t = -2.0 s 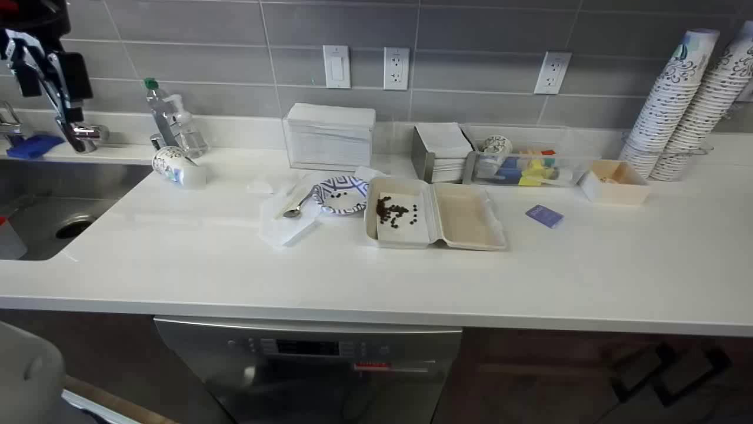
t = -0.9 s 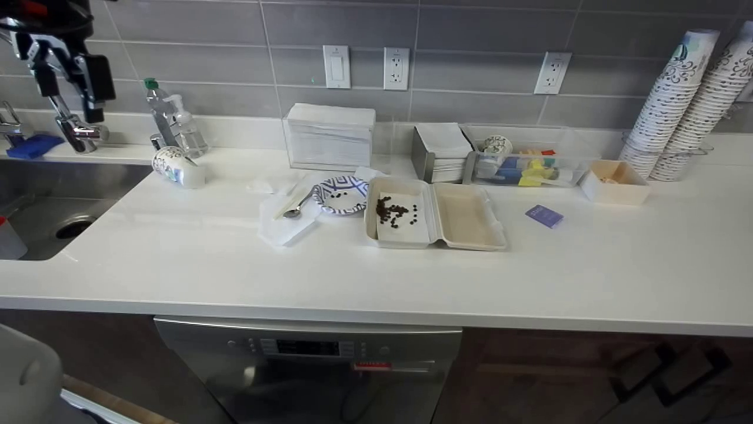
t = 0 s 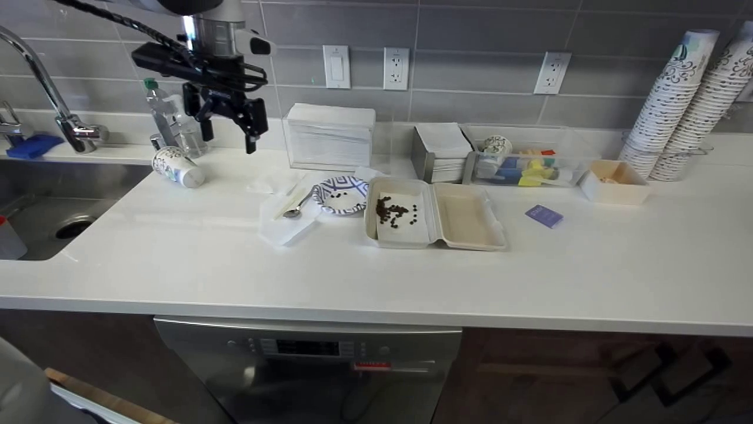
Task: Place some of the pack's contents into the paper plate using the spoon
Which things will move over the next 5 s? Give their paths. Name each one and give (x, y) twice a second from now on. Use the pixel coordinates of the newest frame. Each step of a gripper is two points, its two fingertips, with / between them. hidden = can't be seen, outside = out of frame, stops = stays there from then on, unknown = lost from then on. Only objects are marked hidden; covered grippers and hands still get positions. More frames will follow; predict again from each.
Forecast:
gripper: (254, 153)/(214, 142) (294, 167)/(257, 161) (299, 181)/(263, 174) (308, 181)/(272, 177) (316, 196)/(289, 194) (312, 200)/(291, 197) (305, 200)/(291, 197) (306, 203)/(295, 200) (307, 203)/(300, 201) (308, 206)/(302, 204) (299, 196)/(296, 196)

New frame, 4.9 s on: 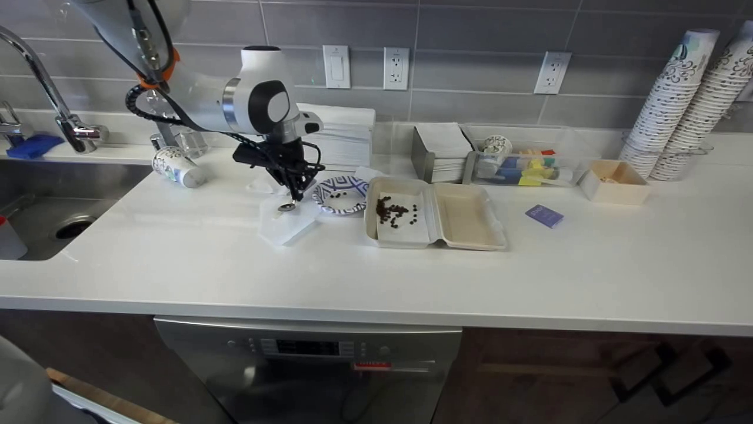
metal spoon: (298, 196) (324, 162) (356, 135) (394, 136) (418, 150) (434, 166) (435, 170) (434, 174) (431, 181) (428, 189) (427, 190)
gripper: (301, 200)/(298, 199) (296, 162)/(293, 162) (373, 134)/(370, 134) (386, 131)/(384, 131) (417, 147)/(414, 147) (440, 170)/(438, 170) (437, 172)/(434, 172) (437, 176)/(435, 175) (435, 181)/(433, 180) (433, 190)/(431, 189) (430, 191)/(429, 189)

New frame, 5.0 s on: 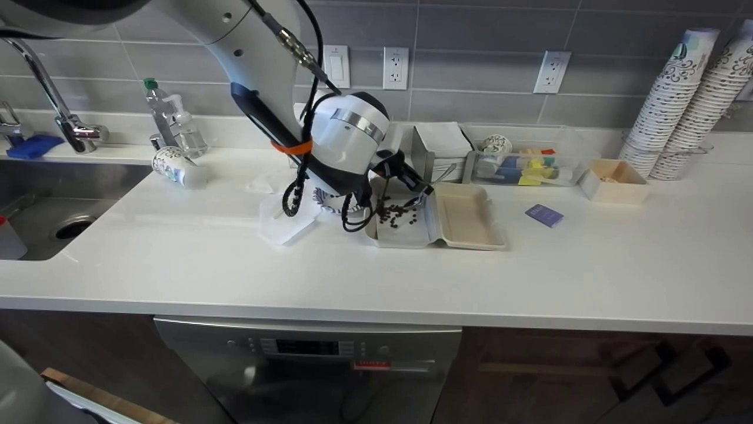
metal spoon: (427, 190) (425, 184) (422, 185) (420, 187) (415, 185) (414, 186) (407, 190) (399, 191) (391, 192) (385, 193) (384, 192)
beige clamshell takeout pack: (434, 214) (434, 214) (433, 214) (432, 214) (426, 212) (425, 212) (422, 212) (419, 212) (415, 212) stops
blue patterned paper plate: (341, 194) (341, 194) (341, 194) (340, 194) (335, 194) (334, 194) (332, 194) (329, 194) (326, 194) stops
translucent plastic tray: (291, 214) (291, 214) (290, 214) (289, 214) (286, 214) (285, 214) (282, 214) (279, 214) (276, 214) stops
gripper: (430, 191)/(429, 189) (428, 184)/(427, 183) (426, 186)/(425, 185) (424, 187)/(422, 186) (419, 186)/(417, 185) (417, 188)/(416, 186) (411, 190)/(409, 188) (403, 192)/(401, 191) (395, 194)/(394, 193) (387, 196)/(386, 195) (387, 194)/(385, 192)

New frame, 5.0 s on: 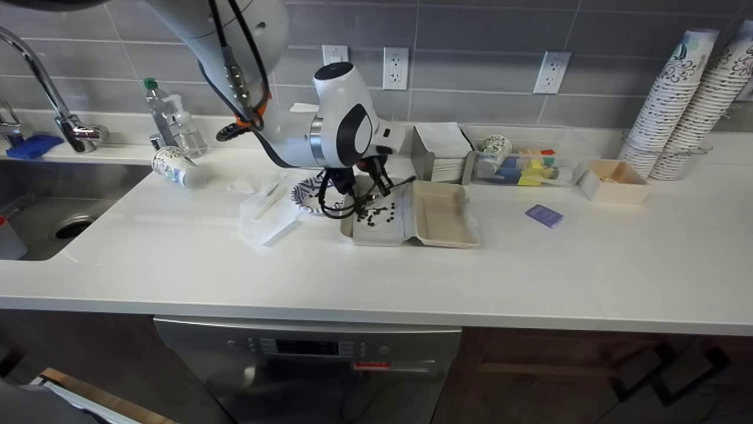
metal spoon: (384, 192) (381, 173) (366, 168) (355, 162) (349, 155) (344, 149) (342, 146) (339, 145) (326, 143) (315, 146) (291, 158)
gripper: (387, 194)/(385, 192) (386, 176)/(384, 174) (371, 169)/(369, 168) (353, 166)/(352, 165) (352, 159)/(351, 158) (348, 149)/(347, 149) (347, 140)/(347, 140) (342, 146)/(341, 146) (333, 142)/(332, 142) (324, 146)/(322, 145) (293, 160)/(291, 160)

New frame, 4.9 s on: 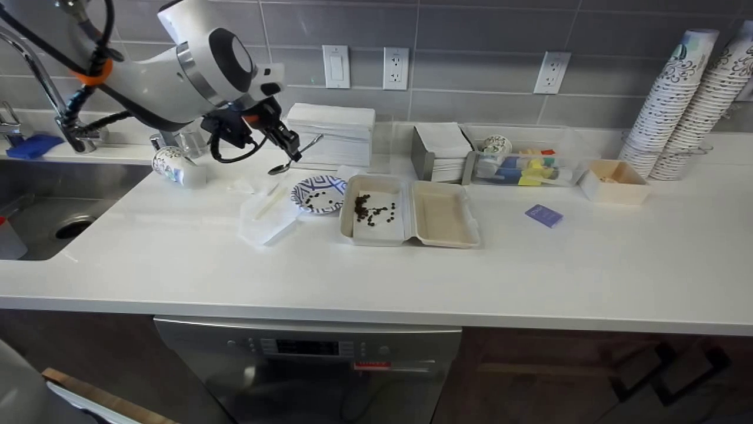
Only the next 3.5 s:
metal spoon: (294, 157) (269, 170) (266, 177) (267, 183) (268, 189) stops
gripper: (299, 158)/(297, 157) (273, 171)/(271, 170) (270, 178)/(268, 178) (271, 189)/(269, 188) (272, 190)/(269, 188) (271, 187)/(254, 180) (228, 162)/(199, 154) (217, 141)/(183, 136)

